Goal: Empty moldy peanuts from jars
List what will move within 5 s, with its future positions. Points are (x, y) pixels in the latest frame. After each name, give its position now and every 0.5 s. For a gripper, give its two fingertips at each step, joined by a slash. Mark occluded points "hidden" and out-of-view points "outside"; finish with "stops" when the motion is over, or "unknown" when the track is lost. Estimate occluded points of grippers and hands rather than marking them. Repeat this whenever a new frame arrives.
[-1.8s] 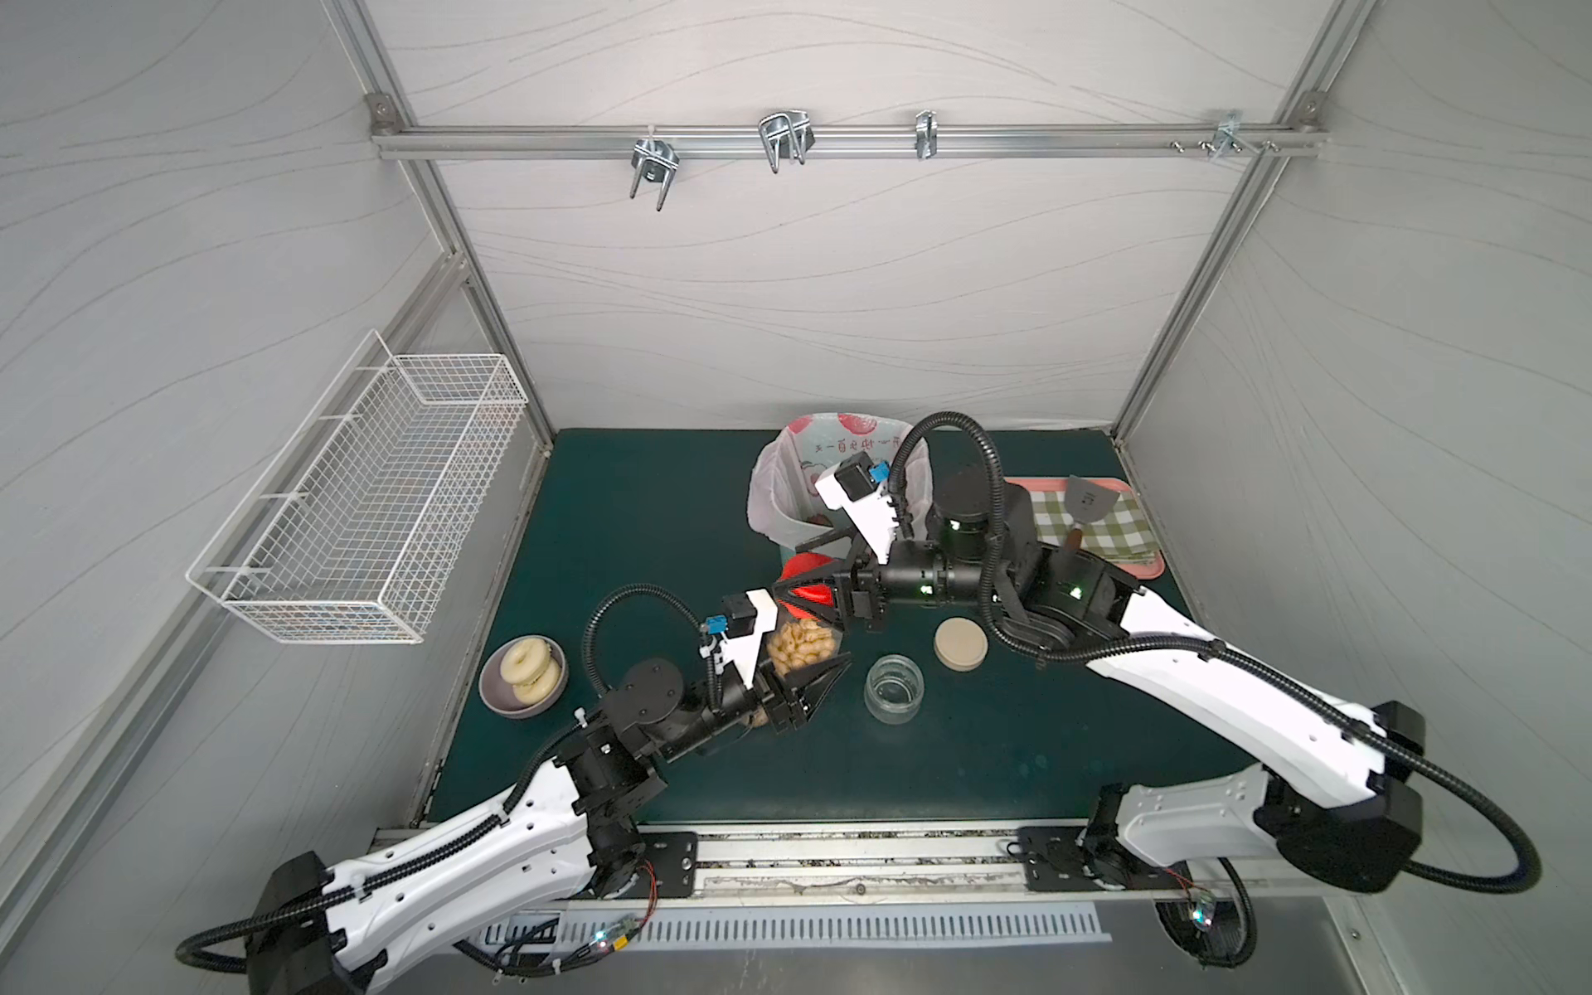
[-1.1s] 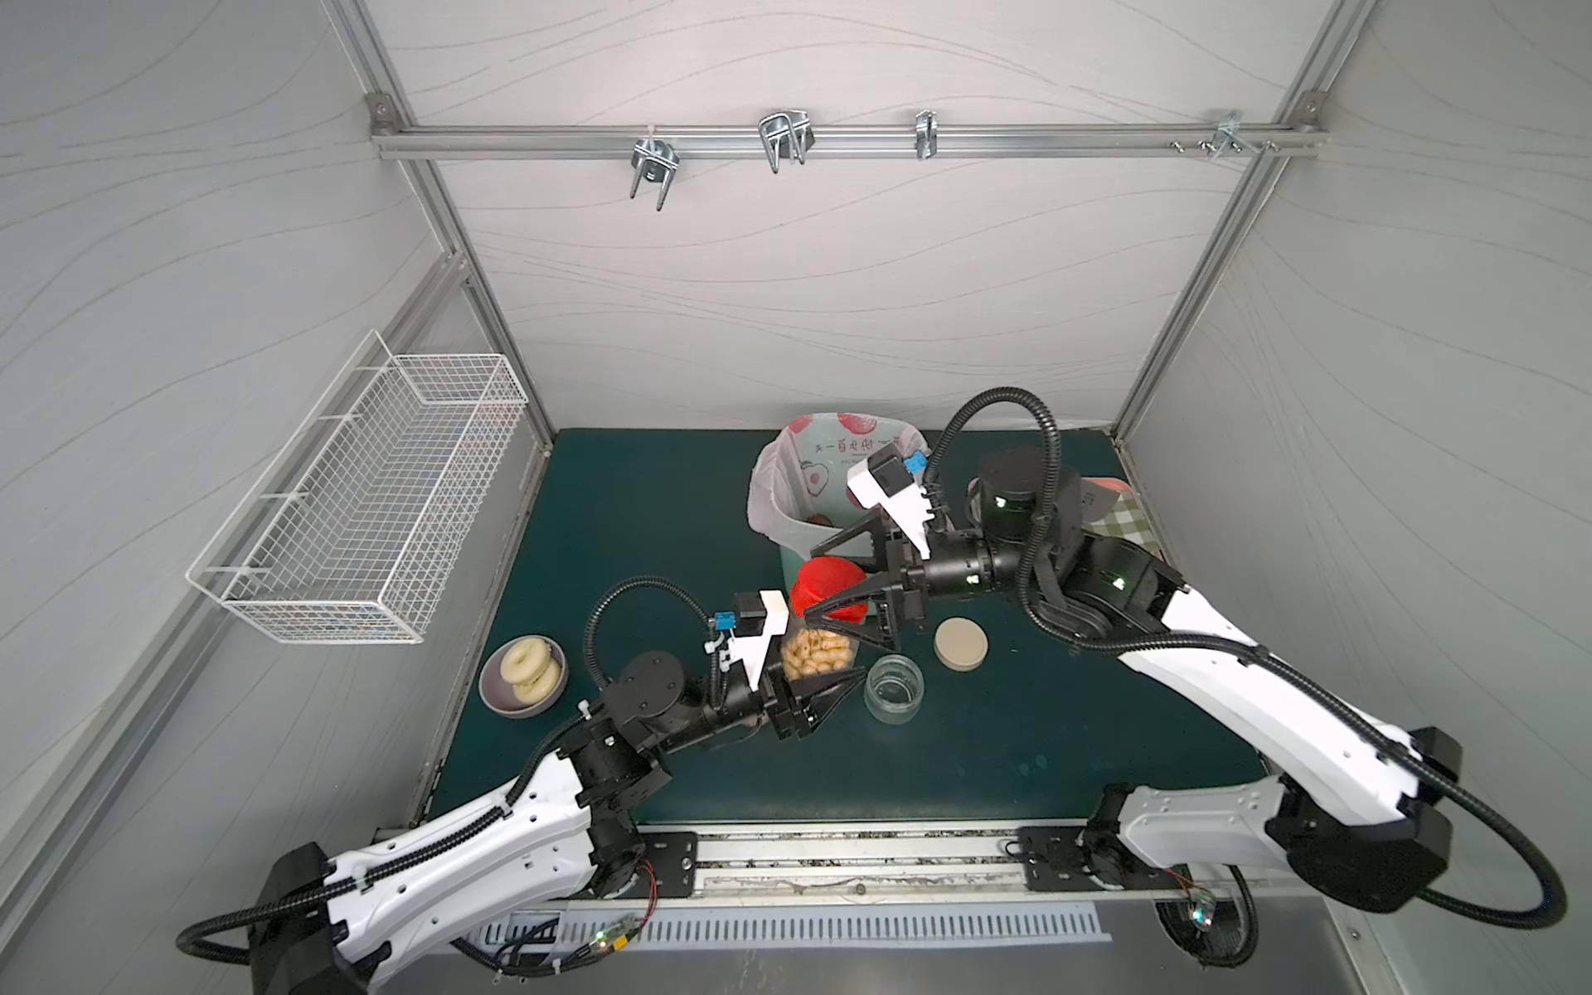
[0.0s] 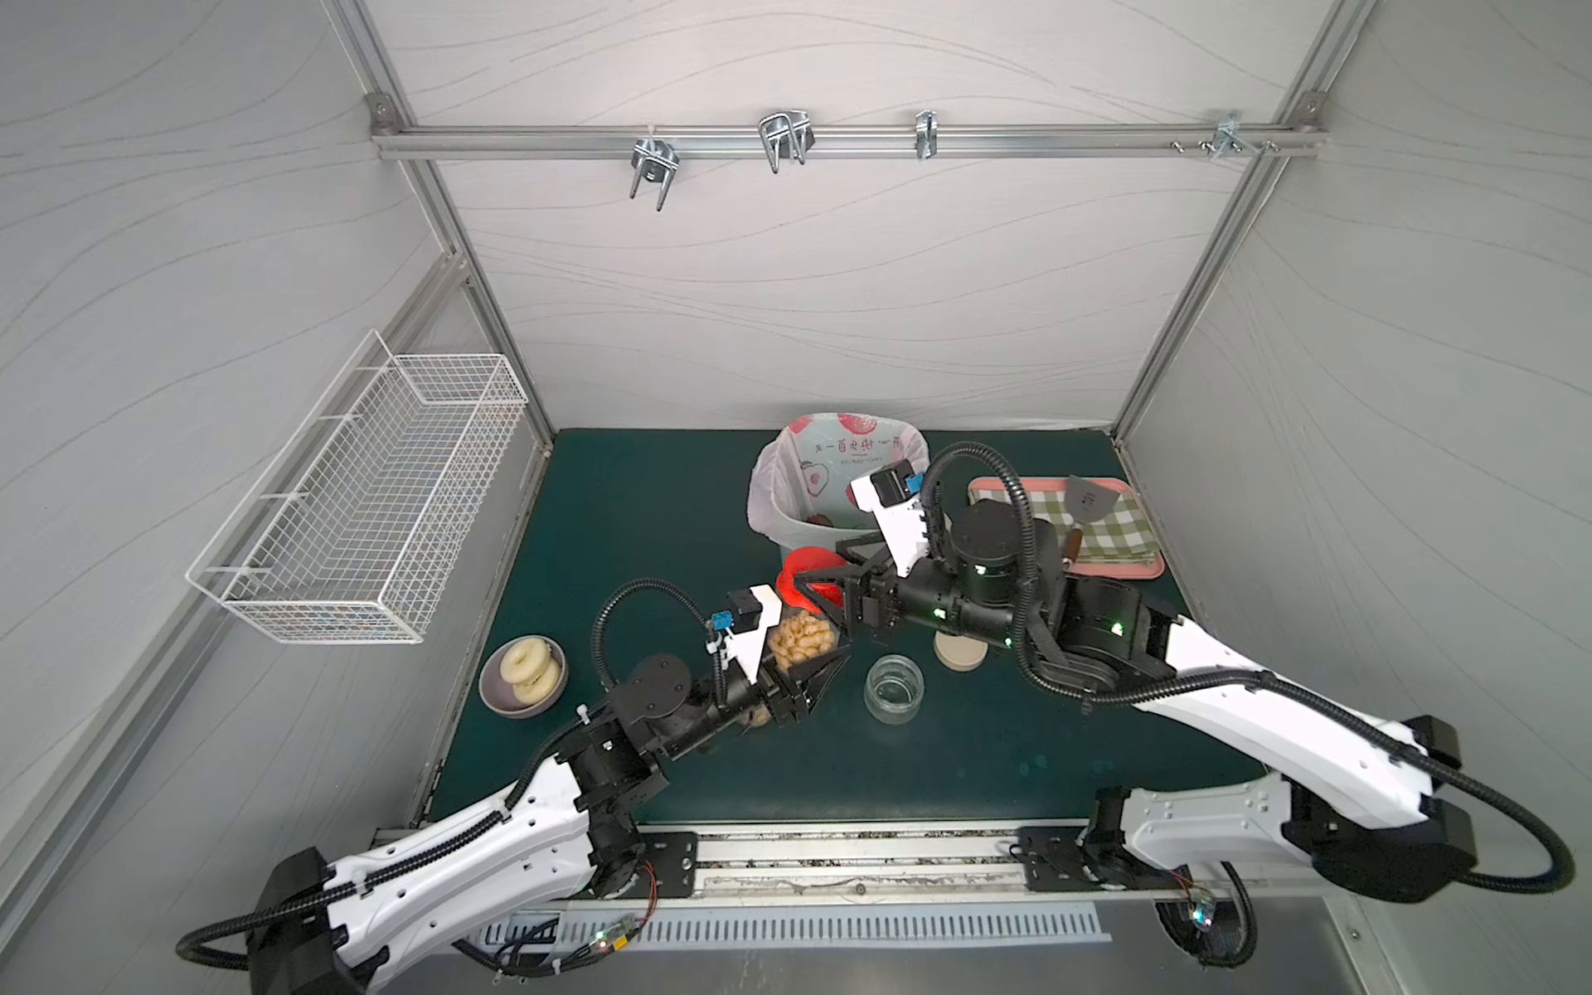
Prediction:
right gripper: (833, 547)/(793, 580) (818, 542)/(774, 572) (816, 543)/(770, 574) (814, 544)/(767, 576) (813, 546)/(777, 585) (812, 549)/(794, 599) (811, 552)/(811, 612) (822, 551)/(788, 606) (828, 548)/(774, 599) (817, 543)/(765, 584) (807, 540)/(757, 575)

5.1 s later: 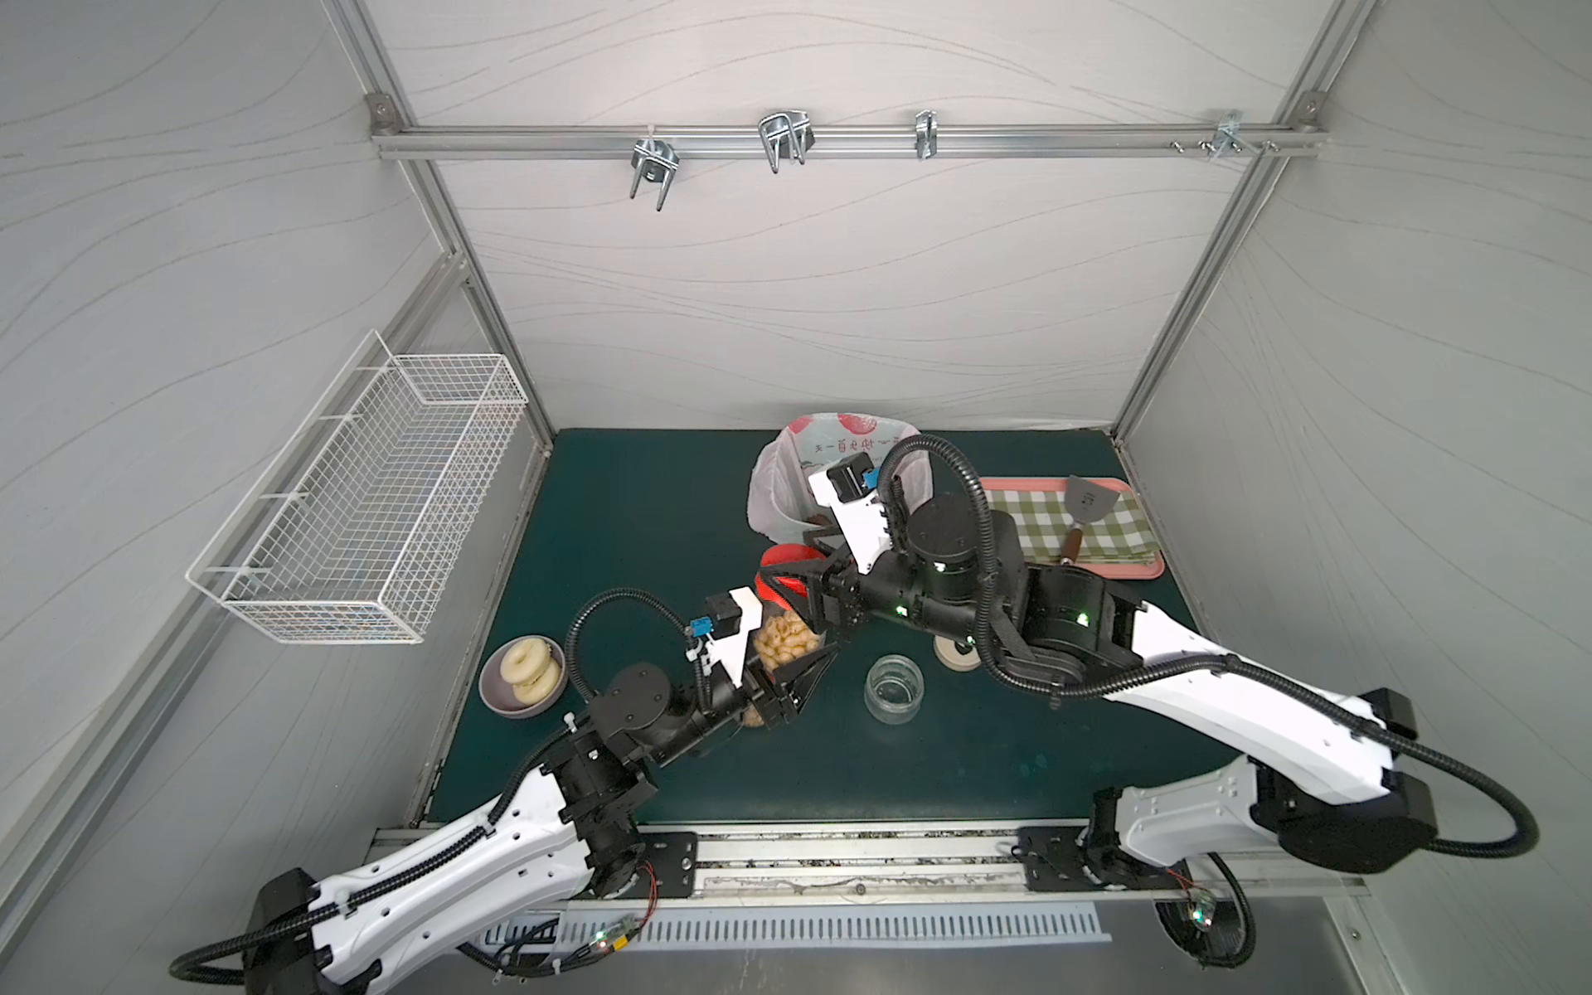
clear plastic peanut jar: (786, 624) (791, 627) (796, 632) (798, 626) (793, 620) (757, 609) (685, 611) (644, 617) (660, 625) stops
red jar lid: (791, 575) (793, 575) (801, 577) (836, 550) hidden hidden hidden (704, 672) (704, 672) hidden hidden
left gripper: (784, 624)/(831, 649) (791, 632)/(836, 659) (799, 639)/(843, 669) (799, 635)/(843, 663) (791, 630)/(835, 658) (753, 617)/(805, 639) (681, 619)/(740, 627) (642, 624)/(703, 626) (660, 628)/(720, 635) stops
right gripper: (806, 540)/(756, 575) (789, 532)/(771, 572) (786, 535)/(791, 577) (834, 508)/(824, 546) (891, 518)/(877, 540) (885, 584)/(874, 596) (822, 595)/(811, 607) (754, 597)/(741, 610) (715, 613)/(704, 627) (713, 632)/(702, 643) (711, 643)/(699, 653)

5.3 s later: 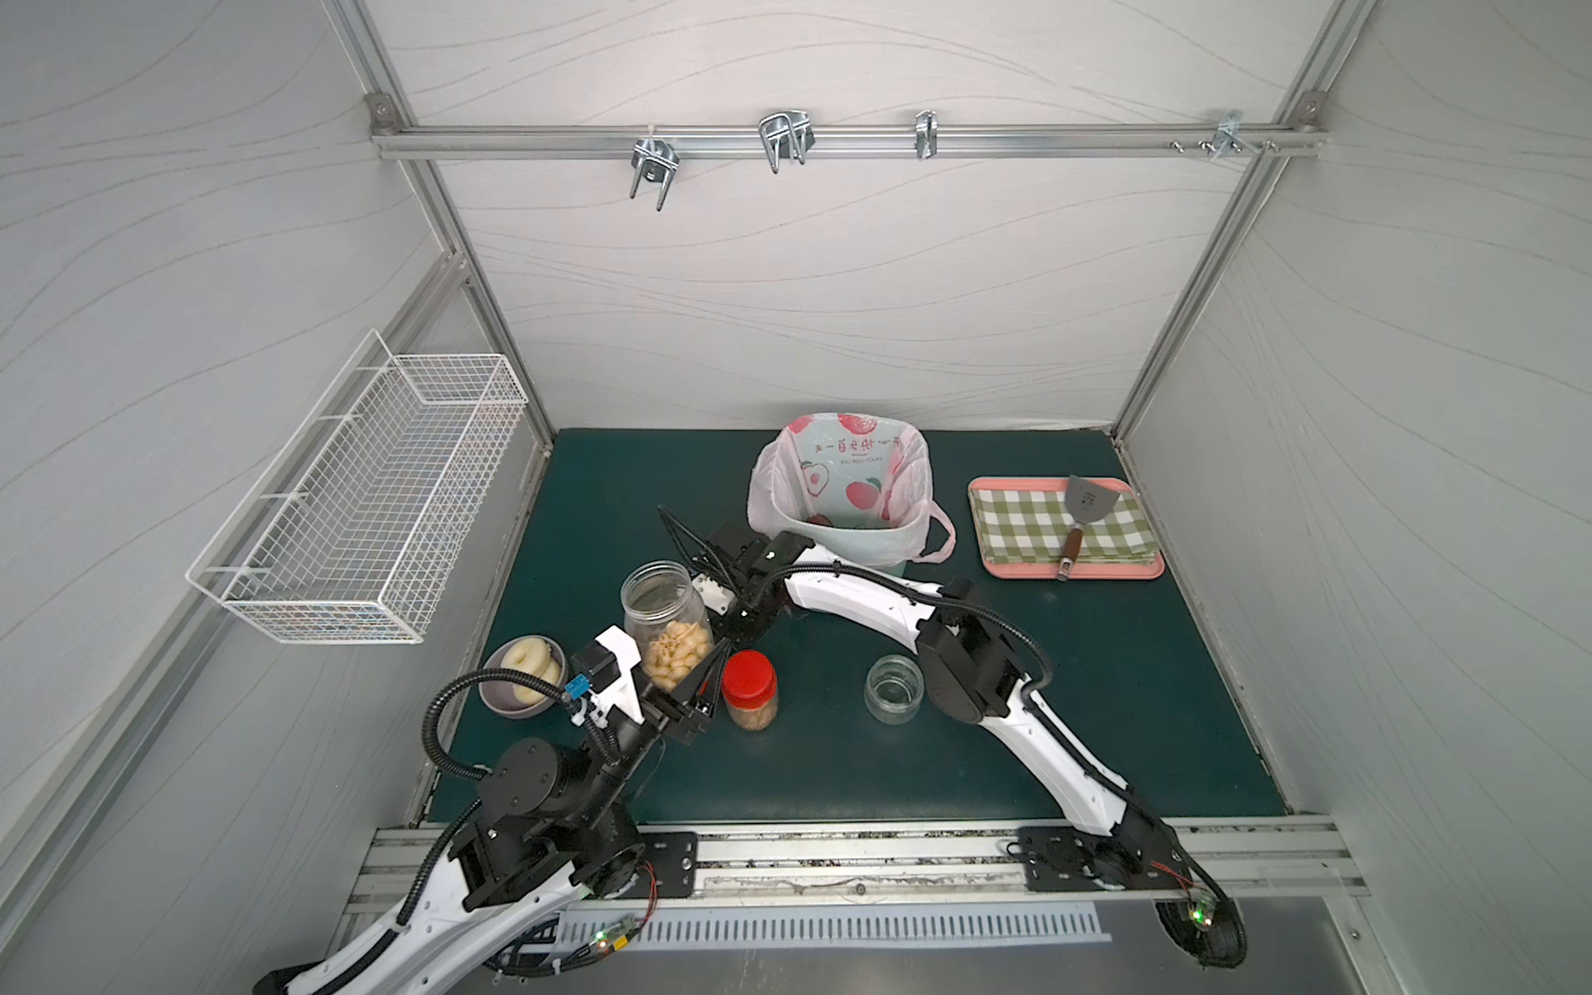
clear plastic peanut jar: (669, 629) (669, 629) (669, 629) (669, 629) (671, 629) (674, 629) (679, 629) (682, 629) (684, 629) (717, 626) (743, 618)
red jar lid: hidden hidden hidden (699, 599) (705, 575) (794, 582) (938, 619) (963, 672) (967, 679) stops
left gripper: (669, 629)/(729, 639) (669, 629)/(729, 639) (669, 629)/(729, 639) (669, 629)/(729, 639) (671, 629)/(730, 639) (674, 629)/(734, 641) (679, 629)/(739, 642) (682, 629)/(741, 642) (686, 629)/(744, 644) (716, 629)/(772, 649) (742, 625)/(796, 647)
right gripper: (711, 649)/(699, 659) (709, 651)/(699, 659) (709, 645)/(699, 653) (715, 611)/(706, 620) (729, 561)/(721, 573) (822, 569)/(814, 581) (970, 609)/(960, 619) (992, 662)/(983, 672) (997, 666)/(987, 676) (966, 637)/(970, 664) (927, 600)/(921, 640)

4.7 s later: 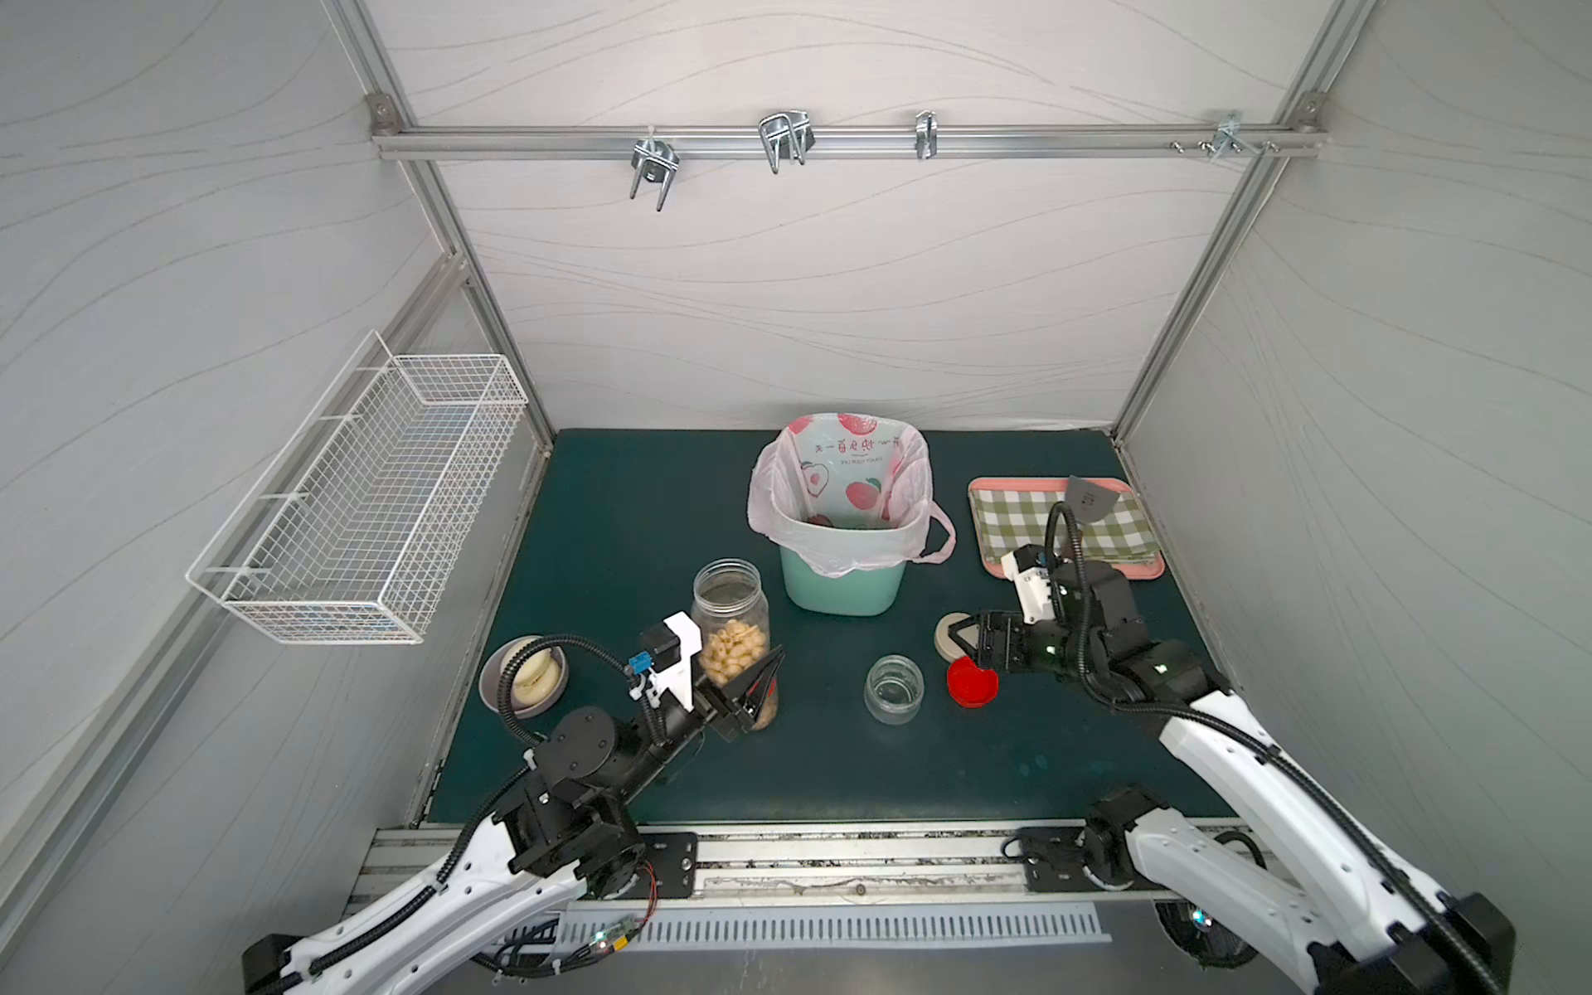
clear plastic peanut jar: (731, 624) (751, 614) (769, 624) (775, 631) (776, 633) (767, 632) (786, 611) (848, 558) (885, 513) (885, 486) (885, 466)
left gripper: (729, 629)/(784, 652) (751, 622)/(803, 644) (771, 634)/(818, 664) (781, 642)/(828, 675) (783, 646)/(831, 682) (777, 639)/(824, 685) (766, 630)/(809, 688) (747, 624)/(786, 687) (715, 614)/(761, 672) (683, 606)/(735, 649) (673, 604)/(725, 639)
right gripper: (953, 624)/(963, 659) (910, 585)/(893, 627) (833, 557)/(831, 624) (802, 587)/(781, 651) (781, 604)/(747, 665) (773, 605)/(737, 659) (789, 587)/(755, 629) (838, 537)/(813, 565) (876, 501)/(852, 525) (888, 492)/(863, 467) (890, 485)/(860, 434)

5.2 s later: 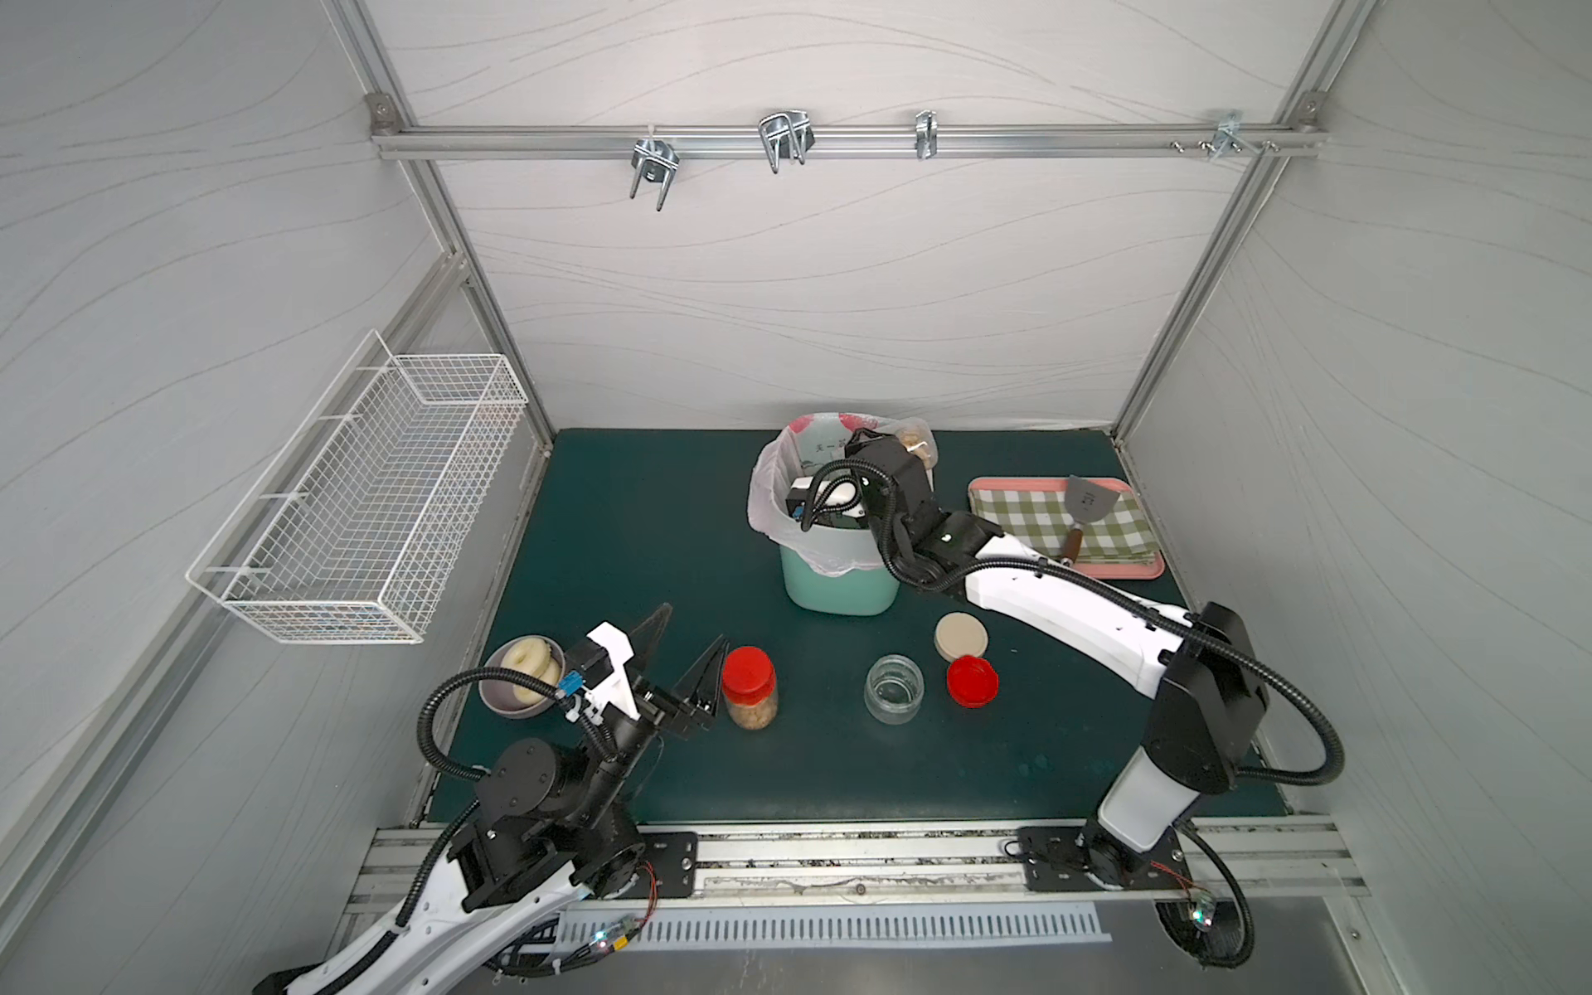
clear plastic peanut jar: (888, 458) (891, 448) (888, 448) (893, 445) (900, 441) (905, 438) (907, 435) (903, 436) (902, 424) (922, 415) (939, 422)
right gripper: (891, 480)/(858, 430) (895, 468)/(858, 415) (895, 463)/(856, 410) (899, 459)/(859, 407) (904, 455)/(866, 403) (910, 452)/(872, 399) (912, 450)/(872, 398) (908, 451)/(868, 400) (906, 443)/(873, 394) (928, 429)/(897, 413) (946, 425)/(912, 441)

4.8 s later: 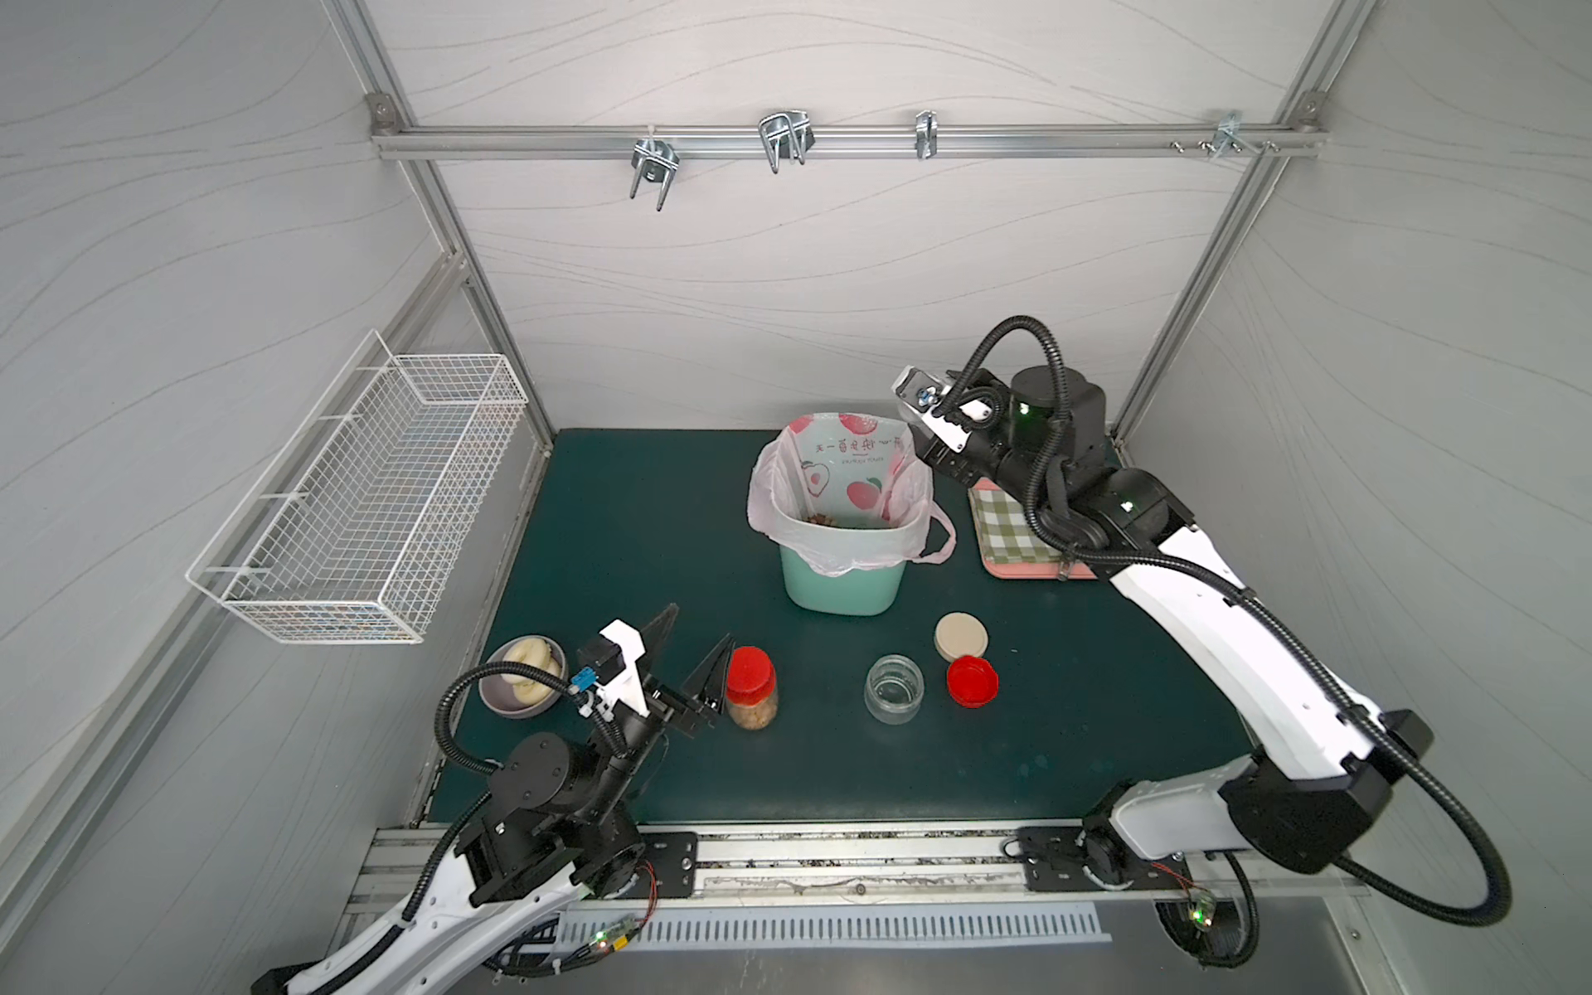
clear plastic peanut jar: (938, 418) (940, 428) (935, 455) (922, 464) (914, 443) (910, 436) (909, 437) (908, 438) (910, 441) (894, 444) (885, 445)
right gripper: (948, 423)/(913, 440) (943, 428)/(910, 443) (943, 458)/(915, 475) (927, 465)/(893, 472) (919, 458)/(891, 419) (914, 455)/(889, 397) (912, 455)/(888, 396) (910, 455)/(886, 396) (912, 461)/(886, 404) (899, 461)/(865, 408) (893, 456)/(853, 402)

